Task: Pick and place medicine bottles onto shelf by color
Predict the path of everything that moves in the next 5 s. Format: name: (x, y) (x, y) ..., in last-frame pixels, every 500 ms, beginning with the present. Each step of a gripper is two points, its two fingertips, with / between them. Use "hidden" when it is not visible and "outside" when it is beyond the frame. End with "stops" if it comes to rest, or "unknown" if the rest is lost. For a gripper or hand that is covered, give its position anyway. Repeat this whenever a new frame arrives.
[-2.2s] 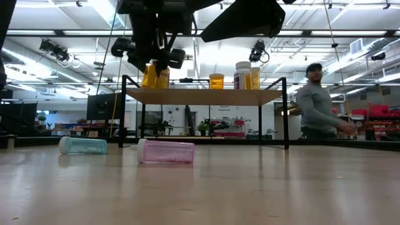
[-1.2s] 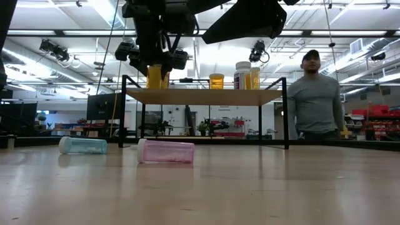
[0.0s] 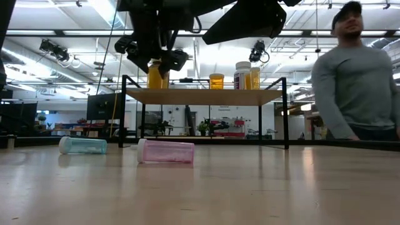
robot's left gripper: (147, 72)/(163, 77) (142, 72)/(157, 78) (150, 65)/(165, 70) (154, 46)/(169, 52) (142, 33)/(154, 35) (111, 26)/(113, 9) (88, 79)/(80, 76) (93, 69)/(58, 45) (157, 139)/(157, 139) (128, 54)/(128, 54) (113, 55)/(112, 54)
robot's right gripper: (192, 15)/(205, 42) (193, 17)/(206, 44) (197, 25)/(209, 47) (201, 34)/(214, 51) (217, 65)/(230, 73) (219, 80)/(233, 87) (219, 81)/(233, 90) (226, 84)/(240, 92) (249, 82)/(258, 91) (234, 80)/(249, 85) (166, 95)/(184, 100)

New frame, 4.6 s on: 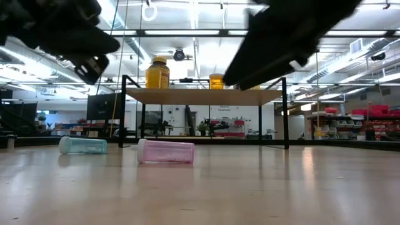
robot's left gripper: (118, 49)/(118, 49) (111, 54)/(111, 54) (109, 47)/(109, 46) (104, 40)/(103, 39) (102, 47)/(102, 46) (106, 48)/(105, 47) (104, 44)/(103, 43) (104, 45)/(104, 45) (107, 43)/(107, 43) stops
robot's right gripper: (222, 87)/(237, 91) (160, 105)/(178, 108) (150, 131)/(168, 131) (149, 131)/(168, 132) (148, 127)/(167, 128) (144, 124)/(163, 126) (131, 137)/(152, 134) (132, 140)/(153, 139) (133, 140)/(153, 139) (130, 149)/(151, 148) (132, 149)/(149, 148)

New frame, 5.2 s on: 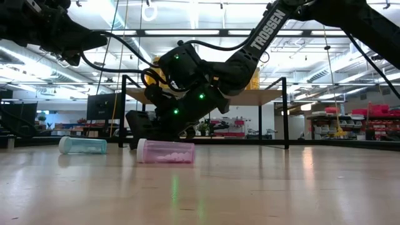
robot's left gripper: (107, 41)/(107, 41) (107, 41)/(107, 41) (107, 40)/(107, 40) (107, 41)/(104, 36) (100, 45)/(95, 38) (96, 45)/(91, 38) stops
robot's right gripper: (133, 148)/(148, 148) (134, 147)/(150, 146) (138, 132)/(153, 131) (136, 139)/(155, 140) (132, 141)/(152, 141) (131, 140)/(150, 139) (125, 149)/(145, 146) (123, 148)/(143, 147) (121, 146)/(140, 146) (121, 155)/(138, 155) (123, 156)/(140, 154)

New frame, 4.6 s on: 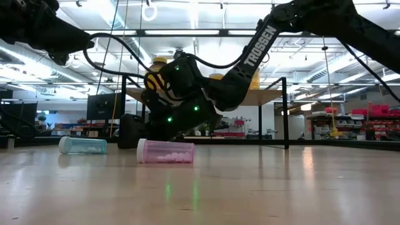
white bottle cap: hidden hidden hidden hidden (138, 120) (147, 95) (155, 71) (157, 61) (153, 62) (149, 63) (149, 64)
robot's right gripper: (121, 157)/(138, 156) (124, 157)/(140, 155) (122, 155)/(136, 153) (123, 149)/(137, 147) (123, 105)/(137, 109) (146, 58)/(158, 63) (152, 55)/(163, 60) (150, 57)/(161, 62) (150, 48)/(160, 54) (145, 46)/(155, 53) (140, 59)/(150, 64)

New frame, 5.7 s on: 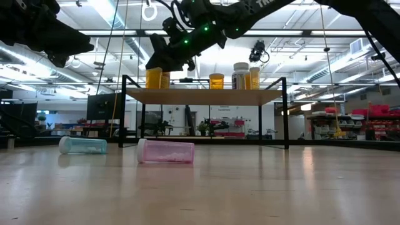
robot's right gripper: (146, 67)/(155, 71) (146, 67)/(156, 71) (144, 65)/(154, 70) (146, 67)/(156, 71) (146, 67)/(155, 71) (146, 68)/(156, 73) (145, 67)/(156, 73) (145, 66)/(156, 71) (147, 60)/(159, 65) (153, 64)/(165, 67) (157, 69)/(169, 72)

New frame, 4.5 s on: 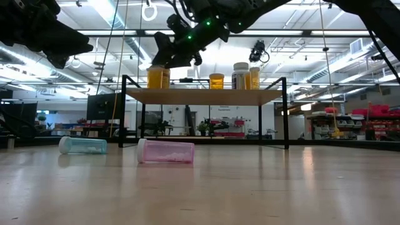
amber pill bottle: (155, 78) (156, 78) (157, 78) (157, 78) (157, 78) (157, 78) (155, 78) (153, 78) (150, 78) (146, 78) (146, 78)
white bottle cap: (156, 66) (157, 67) (157, 67) (157, 67) (157, 67) (157, 67) (155, 67) (153, 66) (150, 66) (146, 66) (146, 66)
robot's right gripper: (153, 64)/(165, 67) (157, 69)/(169, 72) (158, 70)/(170, 74) (159, 72)/(171, 78) (159, 75)/(172, 81) (157, 72)/(169, 78) (154, 67)/(166, 73) (160, 63)/(171, 69) (159, 68)/(171, 73) (155, 79)/(168, 82) (156, 76)/(169, 82)

